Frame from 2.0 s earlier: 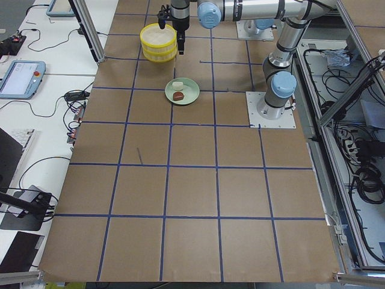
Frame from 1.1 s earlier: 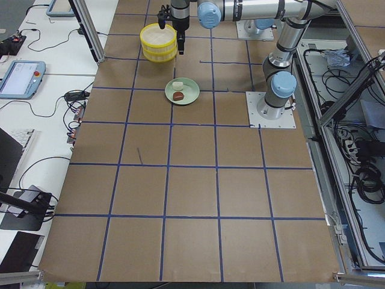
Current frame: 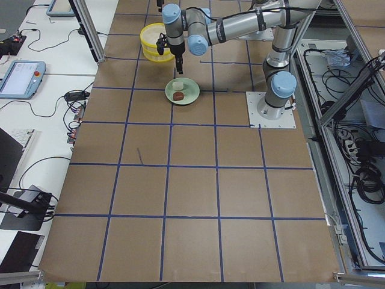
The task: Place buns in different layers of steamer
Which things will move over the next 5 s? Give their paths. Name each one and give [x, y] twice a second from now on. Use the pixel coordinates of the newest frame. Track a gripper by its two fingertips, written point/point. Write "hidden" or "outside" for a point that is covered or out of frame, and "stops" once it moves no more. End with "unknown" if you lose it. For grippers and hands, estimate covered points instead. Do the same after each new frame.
white bun: [177, 85] [177, 85] [177, 85] [177, 85] [176, 76] [175, 65] [173, 53] [168, 40] [166, 35] [164, 36] [162, 38]
yellow steamer layer: [158, 39] [158, 39] [158, 39] [158, 39] [157, 32] [155, 24] [156, 16] [161, 5] [164, 0] stops
robot's left gripper: [181, 75]/[181, 63] [182, 82]/[181, 70] [179, 89]/[179, 77] [178, 91]/[178, 81] [176, 84]/[176, 82] [174, 66]/[174, 65] [174, 47]/[174, 47] [171, 35]/[171, 34] [163, 37]/[163, 36] [162, 38]/[162, 37] [161, 38]/[161, 30]
robot's right gripper: [160, 15]/[162, 8] [157, 27]/[160, 19] [158, 32]/[161, 25] [160, 31]/[161, 30] [160, 30]/[161, 29] [160, 19]/[161, 18] [160, 1]/[160, 0] outside stops

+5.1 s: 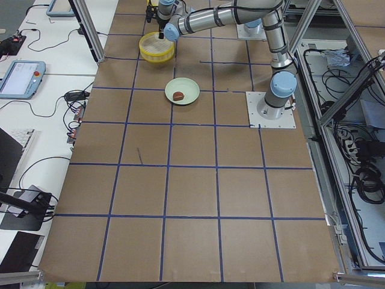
white bun: [161, 39] [160, 43] [160, 47] hidden hidden hidden hidden hidden hidden hidden hidden
brown bun: [178, 96] [178, 96] [178, 96] [178, 96] [178, 96] [178, 96] [178, 95] [177, 91] [174, 78] [172, 57] [172, 50]
yellow steamer layer: [164, 0] [163, 1] [162, 1] [160, 10] [157, 23] [154, 35] stops
robot's left gripper: [160, 39]/[161, 28] [161, 40]/[161, 27] [159, 43]/[161, 31] [165, 67]/[167, 55] [174, 89]/[177, 78] [176, 97]/[179, 86] [176, 98]/[178, 89] [177, 94]/[177, 93] [173, 77]/[173, 76] [170, 55]/[170, 54] [169, 48]/[169, 47]
robot's right gripper: outside outside outside [160, 3]/[160, 3] [160, 21]/[160, 21] [160, 29]/[161, 28] stops

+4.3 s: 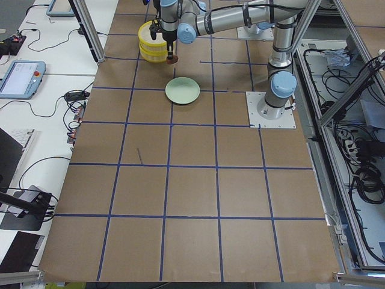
brown bun: [172, 60] [172, 53] [172, 46] [172, 39] [173, 32] [173, 27] [170, 33] [166, 38] stops
robot's left gripper: [171, 62]/[171, 61] [170, 50]/[170, 49] [169, 47]/[169, 46] [170, 41]/[170, 40] [172, 35]/[172, 34] [171, 26]/[171, 25] [164, 28]/[164, 27] [163, 30]/[161, 19] [156, 41]/[157, 28] [175, 46]/[175, 32] [189, 51]/[190, 38]
robot's right gripper: [162, 28]/[162, 27] [161, 27]/[161, 27] [161, 29]/[161, 28] [161, 30]/[162, 28] [159, 21]/[163, 14] outside outside outside outside outside outside

